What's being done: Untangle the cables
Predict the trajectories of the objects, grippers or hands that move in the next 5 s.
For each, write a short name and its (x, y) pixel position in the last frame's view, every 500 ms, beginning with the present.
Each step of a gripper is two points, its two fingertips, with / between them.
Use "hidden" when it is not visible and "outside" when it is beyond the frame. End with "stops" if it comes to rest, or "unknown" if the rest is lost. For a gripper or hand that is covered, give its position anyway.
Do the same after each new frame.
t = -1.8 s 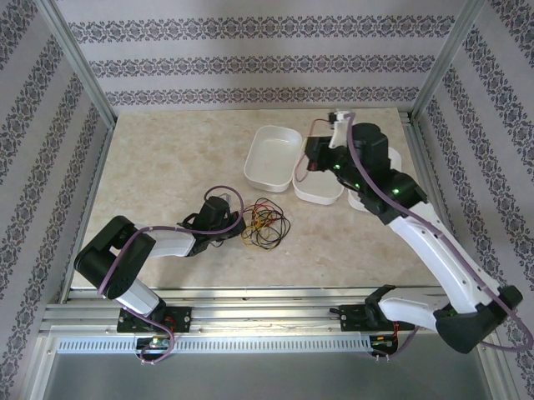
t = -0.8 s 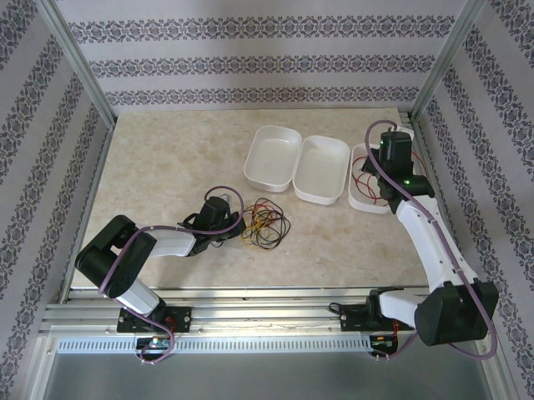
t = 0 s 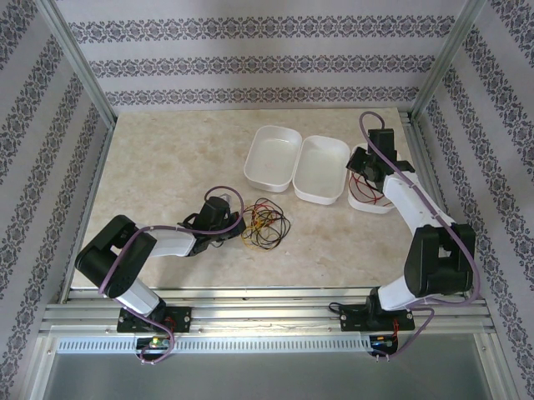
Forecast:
robot's right gripper: (359, 161)/(360, 161) (353, 161)/(354, 161) (347, 160)/(348, 161) (365, 157)/(366, 158) (367, 156)/(368, 156) (361, 157)/(367, 162) (366, 149)/(375, 155) (320, 164)/(332, 166) (286, 201)/(295, 200) (274, 207)/(280, 206) (271, 210)/(278, 208)

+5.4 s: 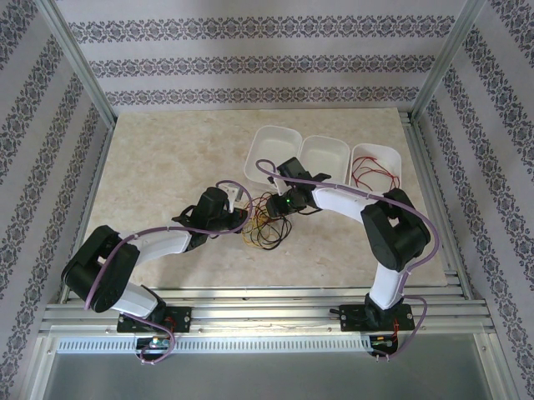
red cable: (263, 212) (263, 212) (263, 212) (264, 210) (264, 204) (265, 199) (266, 194) (267, 187) (269, 182) (279, 173) (291, 176)
black cable: (266, 223) (266, 223) (267, 224) (267, 224) (268, 219) (268, 218) (268, 218) (268, 216) (268, 212) (269, 207) (272, 209)
robot's right gripper: (270, 210)/(279, 208) (270, 208)/(279, 205) (268, 211)/(276, 208) (272, 204)/(272, 204) (273, 194)/(274, 194) (273, 189)/(274, 189) (272, 184)/(272, 184) (275, 175)/(276, 175) (281, 170)/(282, 170) (298, 162)/(299, 162) (314, 162)/(314, 162)

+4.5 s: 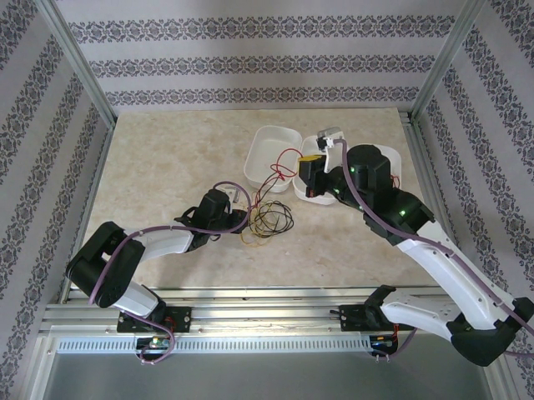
red cable: (279, 173) (291, 176) (294, 180) (286, 180) (283, 179) (283, 178) (294, 177) (315, 164) (342, 164) (369, 164) (380, 169)
robot's left gripper: (242, 217)/(246, 217) (241, 216)/(245, 216) (239, 211)/(249, 211) (240, 197)/(252, 202) (259, 195)/(270, 204) (269, 190)/(273, 192) (264, 201)/(266, 203) (260, 205)/(262, 206) stops
robot's right gripper: (298, 162)/(299, 162) (314, 162)/(315, 162) (314, 172)/(314, 171) (302, 173)/(303, 172) (298, 172)/(299, 172) (299, 172)/(299, 171) (314, 168)/(314, 168) (351, 147)/(352, 147) (399, 121)/(400, 121) (426, 120)/(427, 120) (415, 139)/(416, 139)

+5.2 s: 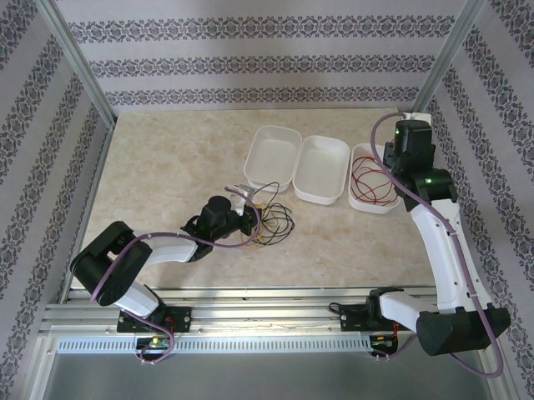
robot's left gripper: (260, 207)/(262, 208) (259, 208)/(261, 209) (259, 208)/(261, 209) (260, 208)/(261, 209) (259, 209)/(261, 210) (260, 209)/(261, 210) (260, 209)/(262, 210) (262, 211)/(262, 212) (271, 215)/(271, 215) (273, 215)/(274, 215) (273, 219)/(273, 219)
robot's right gripper: (408, 147)/(409, 147) (395, 164)/(396, 164) (388, 169)/(388, 169) (387, 172)/(387, 172) (388, 167)/(391, 169) (392, 158)/(402, 165) (376, 164)/(388, 170) (313, 189)/(331, 188) (287, 198)/(303, 188) (285, 206)/(301, 191) (286, 201)/(290, 196)

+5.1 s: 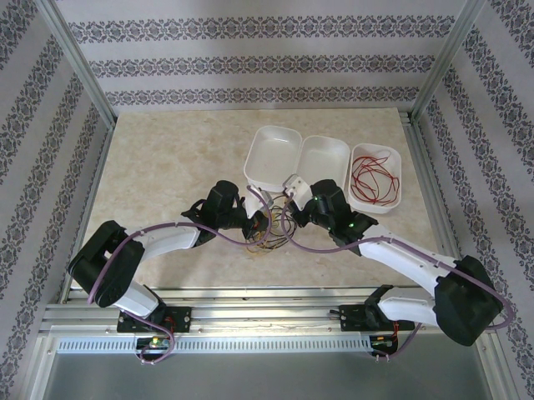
black cable: (273, 219) (275, 209) (279, 194) (280, 183) (278, 177) (277, 172) (280, 160) (302, 147) (326, 146) (326, 154) (323, 166)
black cable: (273, 229) (276, 227) (283, 221) (284, 217) (283, 216) (283, 217) (282, 221) stops
yellow cable: (263, 232) (262, 228) (267, 223) (270, 223) (270, 224) (270, 228) stops
robot's left gripper: (273, 218)/(273, 218) (249, 206)/(265, 222) (230, 205)/(249, 214) (242, 211)/(256, 216) (247, 207)/(261, 218) (267, 197)/(277, 207) (267, 207)/(270, 210) stops
robot's right gripper: (287, 198)/(288, 197) (291, 186)/(291, 185) (298, 168)/(298, 168) (299, 161)/(300, 161) (300, 153)/(300, 153) (294, 153)/(295, 153) (301, 138)/(301, 138) (330, 123)/(331, 123) (351, 118)/(352, 118) (349, 130)/(350, 130) (336, 155)/(337, 155)

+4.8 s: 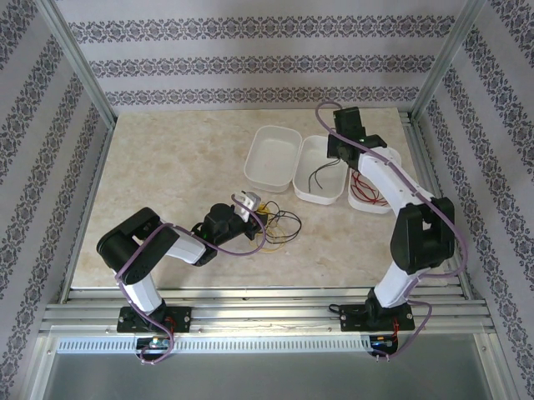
robot's right gripper: (342, 145)/(343, 145) (329, 165)/(330, 165) (323, 171)/(331, 171) (330, 154)/(343, 154) (313, 162)/(324, 161) (312, 160)/(313, 160) (331, 168)/(332, 168) (322, 176)/(325, 176) (326, 158)/(336, 158) (313, 164)/(324, 164) (291, 208)/(301, 202)

